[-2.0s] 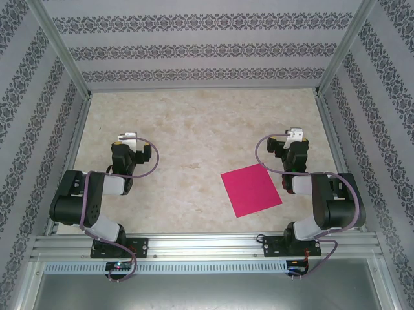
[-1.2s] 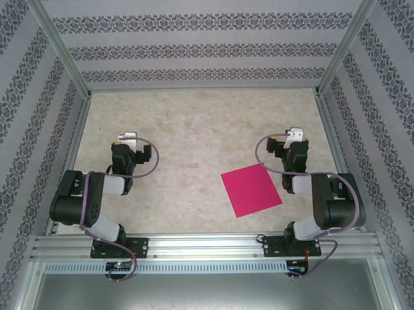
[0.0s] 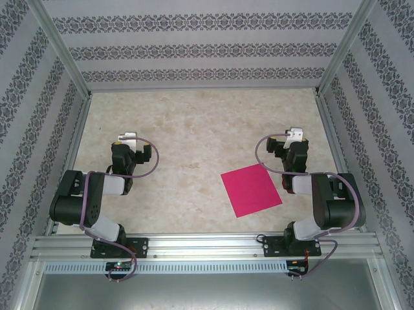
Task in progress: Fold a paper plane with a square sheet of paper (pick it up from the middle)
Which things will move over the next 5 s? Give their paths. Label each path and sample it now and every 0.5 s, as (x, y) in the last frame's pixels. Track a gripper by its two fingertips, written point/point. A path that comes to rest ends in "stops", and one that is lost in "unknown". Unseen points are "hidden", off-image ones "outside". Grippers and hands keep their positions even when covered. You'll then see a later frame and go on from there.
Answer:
pink square paper sheet: (251, 190) (251, 190) (251, 190) (251, 190) (251, 190) (247, 187) (233, 180) (230, 178) (229, 177) (224, 172) (223, 170)
robot's left gripper: (123, 143)/(145, 144) (123, 142)/(145, 143) (116, 127)/(139, 123) (129, 151)/(147, 144) (134, 156)/(150, 150) (140, 161)/(155, 154) (157, 169)/(174, 165) (165, 171)/(182, 168) (173, 166)/(192, 164) (172, 162)/(191, 160) (171, 155)/(190, 152)
robot's right gripper: (273, 136)/(295, 137) (272, 136)/(295, 137) (270, 125)/(289, 132) (240, 168)/(256, 173) (234, 185)/(249, 189) (230, 193)/(244, 197) (208, 183)/(222, 186) (219, 169)/(233, 173) (211, 181)/(224, 184) (206, 171)/(221, 174) (214, 163)/(232, 164)

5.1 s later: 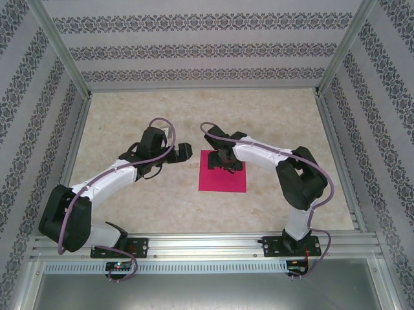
pink square paper sheet: (223, 170) (223, 170) (223, 170) (223, 170) (223, 170) (222, 170) (222, 169) (221, 167) (211, 161) (213, 166) (217, 170)
robot's left gripper: (170, 154)/(189, 150) (167, 152)/(187, 148) (167, 152)/(187, 148) (167, 152)/(187, 149) (167, 152)/(187, 148) (167, 152)/(187, 149) (168, 153)/(187, 149) (168, 153)/(187, 149) (168, 153)/(187, 150) (174, 155)/(193, 152) (178, 156)/(196, 153)
robot's right gripper: (214, 166)/(233, 167) (211, 168)/(229, 169) (211, 169)/(229, 169) (211, 164)/(231, 164) (210, 169)/(230, 171) (211, 169)/(229, 170) (213, 169)/(227, 170) (214, 163)/(221, 163) (206, 152)/(212, 155) (214, 165)/(222, 170) (220, 166)/(232, 172)

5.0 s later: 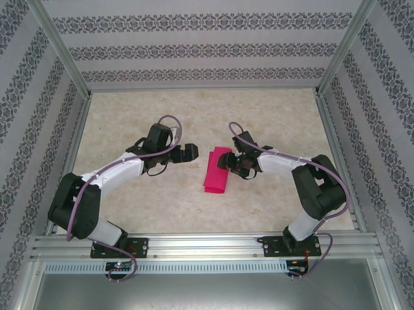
robot's left gripper: (178, 156)/(196, 153) (180, 157)/(199, 154) (182, 156)/(200, 153) (182, 157)/(201, 154) (183, 157)/(201, 155) (187, 159)/(199, 157) (207, 163)/(207, 163) (210, 166)/(210, 166) (210, 170)/(211, 169) (209, 168)/(210, 168) (209, 166)/(210, 166)

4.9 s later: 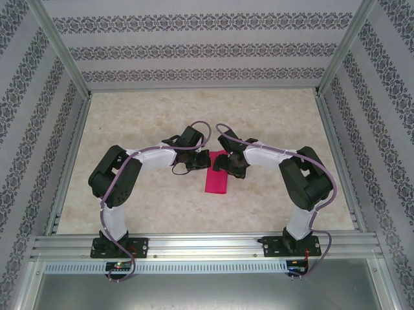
robot's right gripper: (218, 171)/(234, 176) (218, 171)/(234, 176) (217, 169)/(233, 174) (220, 159)/(223, 161) (218, 170)/(219, 170) (220, 173)/(222, 174) (221, 175)/(223, 176) (222, 176)/(224, 177) (223, 181)/(225, 182) (221, 187)/(223, 188) (221, 187)/(222, 188)

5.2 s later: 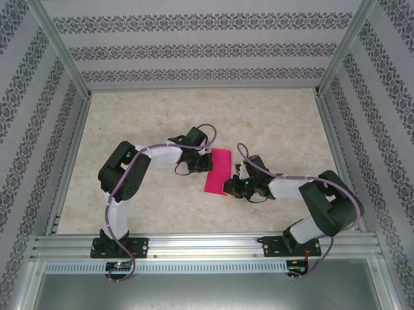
robot's right gripper: (222, 191)/(224, 192) (222, 189)/(223, 190) (223, 191)/(225, 192) (222, 166)/(224, 167) (223, 171)/(225, 173) (225, 163)/(226, 165) (226, 159)/(228, 161) (226, 160)/(228, 161) (226, 153)/(228, 155) stops

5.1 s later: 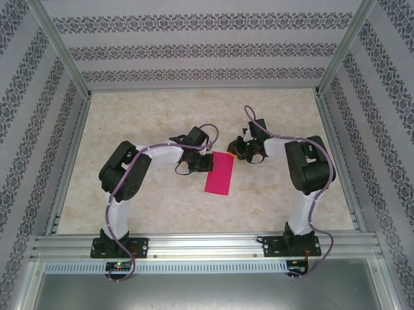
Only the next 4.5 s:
robot's left gripper: (211, 171)/(211, 171) (211, 171)/(211, 171) (211, 171)/(212, 171) (208, 177)/(210, 177) (199, 174)/(203, 174) (197, 173)/(202, 172) (198, 174)/(204, 172) (199, 175)/(205, 173) (200, 177)/(206, 175) (201, 178)/(206, 176)
robot's right gripper: (227, 151)/(229, 153) (227, 147)/(229, 149) (229, 152)/(232, 154) (230, 168)/(234, 170) (228, 172)/(233, 174) (220, 166)/(226, 168) (221, 171)/(228, 173) (220, 174)/(226, 176) stops

